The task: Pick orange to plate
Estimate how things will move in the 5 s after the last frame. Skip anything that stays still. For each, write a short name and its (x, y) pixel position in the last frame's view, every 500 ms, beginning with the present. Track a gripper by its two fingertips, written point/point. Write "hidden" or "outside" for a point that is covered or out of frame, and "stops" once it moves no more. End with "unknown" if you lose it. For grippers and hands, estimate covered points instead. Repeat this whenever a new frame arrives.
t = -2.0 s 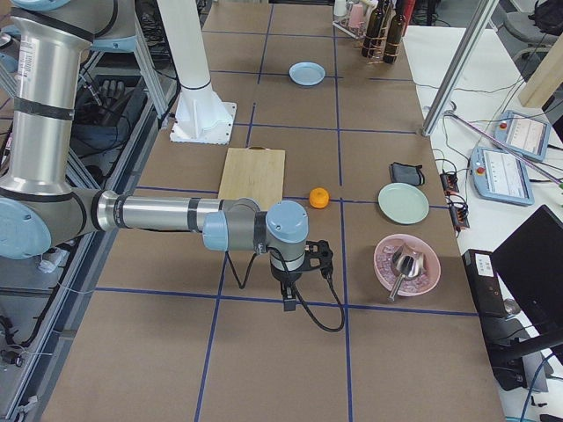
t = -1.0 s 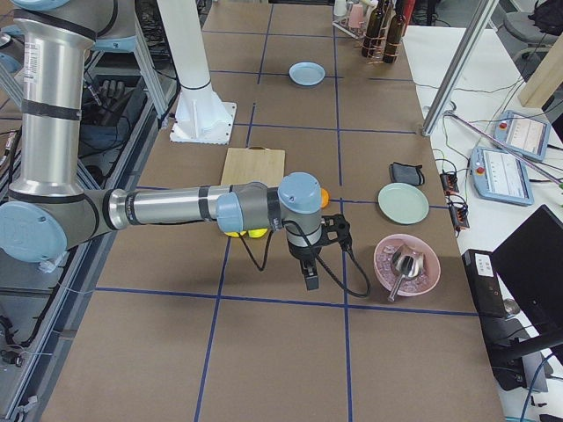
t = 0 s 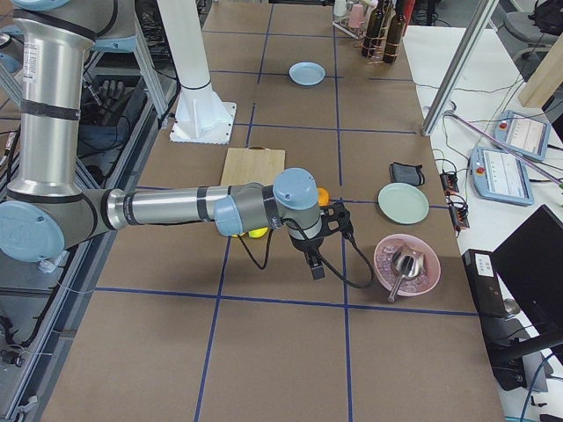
light blue plate: (307, 74) (307, 74) (307, 74) (307, 74) (314, 80) (325, 92) (326, 105) (322, 120) (320, 126) stops
robot's left gripper: (336, 1)/(326, 8) (324, 33)/(320, 40) (316, 56)/(314, 61) (311, 64)/(310, 67) (311, 66)/(311, 67) (324, 77)/(324, 77) (329, 102)/(329, 102) (322, 112)/(322, 112) (324, 104)/(323, 109) (336, 56)/(331, 67) (348, 2)/(338, 13)
robot's right gripper: (309, 245)/(318, 274) (308, 246)/(317, 275) (308, 246)/(317, 275) (308, 246)/(317, 275) (308, 246)/(316, 276) (308, 247)/(316, 276) (308, 246)/(316, 276) (308, 247)/(316, 276) (308, 246)/(316, 275) (313, 235)/(323, 263) (312, 226)/(325, 252)

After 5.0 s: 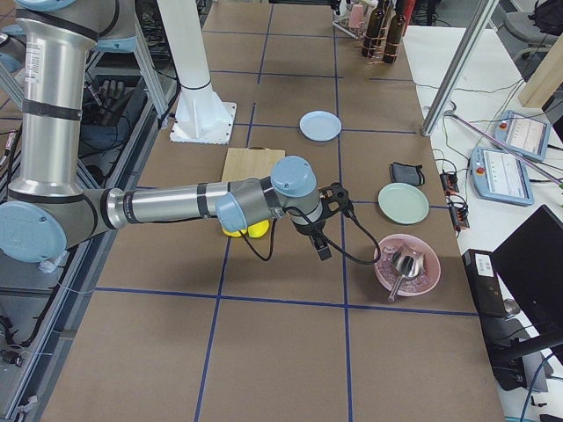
orange: hidden (318, 198) (318, 198) (318, 198) (318, 198) (318, 198) (318, 198) (318, 198) (319, 197) (323, 179) (326, 160)
robot's left gripper: (348, 6)/(339, 17) outside outside outside stops
robot's right gripper: (312, 227)/(325, 254) (321, 205)/(334, 230) (321, 195)/(331, 218) (322, 182)/(330, 202) (318, 176)/(324, 194) (315, 183)/(321, 200) (315, 184)/(321, 200) (316, 186)/(323, 202) (316, 191)/(322, 206) (314, 193)/(321, 207) (323, 165)/(327, 177)

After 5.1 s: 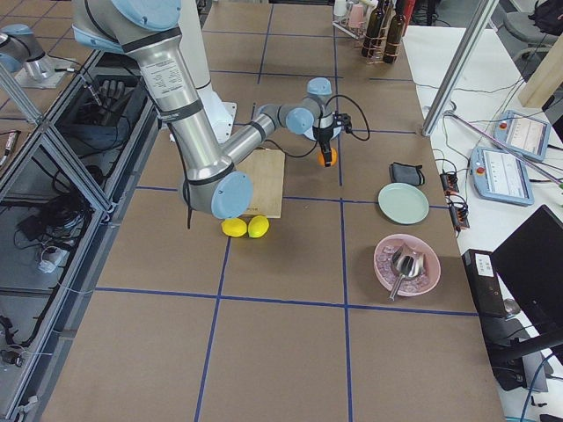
orange: (327, 156) (323, 141) (319, 125) stops
robot's right gripper: (324, 154)/(328, 166) (326, 119)/(327, 128) (318, 120)/(318, 127) (318, 123)/(317, 130) (320, 120)/(319, 129) (329, 113)/(329, 123) (349, 123)/(354, 134) (358, 160)/(372, 175) (349, 227)/(366, 250) (307, 277)/(318, 306) (306, 272)/(311, 303)

